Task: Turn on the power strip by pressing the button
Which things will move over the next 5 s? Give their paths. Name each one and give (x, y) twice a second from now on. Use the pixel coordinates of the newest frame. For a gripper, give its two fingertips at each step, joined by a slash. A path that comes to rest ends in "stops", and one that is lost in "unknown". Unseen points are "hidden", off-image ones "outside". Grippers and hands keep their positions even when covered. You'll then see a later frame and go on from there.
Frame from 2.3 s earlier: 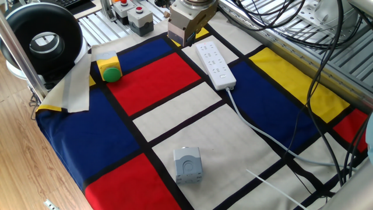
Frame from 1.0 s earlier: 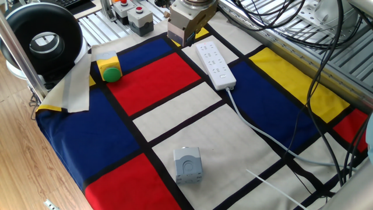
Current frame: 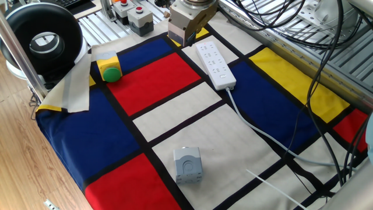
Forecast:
gripper: (190, 44)/(192, 41) (191, 43)/(194, 41) (193, 44)/(195, 42) (192, 49)/(195, 47) (196, 54)/(198, 52) (198, 57)/(200, 54) (190, 63)/(192, 61) (194, 68)/(196, 65) (200, 71)/(201, 69) (210, 61)/(210, 57) (211, 62)/(210, 53)

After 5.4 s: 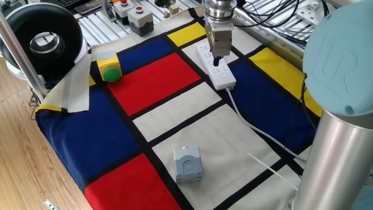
gripper: (215, 63)/(212, 51) (210, 58)/(208, 49) (208, 59)/(203, 45) (217, 68)/(212, 55) (228, 78)/(222, 64) (231, 79)/(226, 65) (230, 82)/(224, 68) (230, 86)/(224, 72) (230, 86)/(223, 72) (229, 88)/(223, 74) (229, 89)/(223, 75)

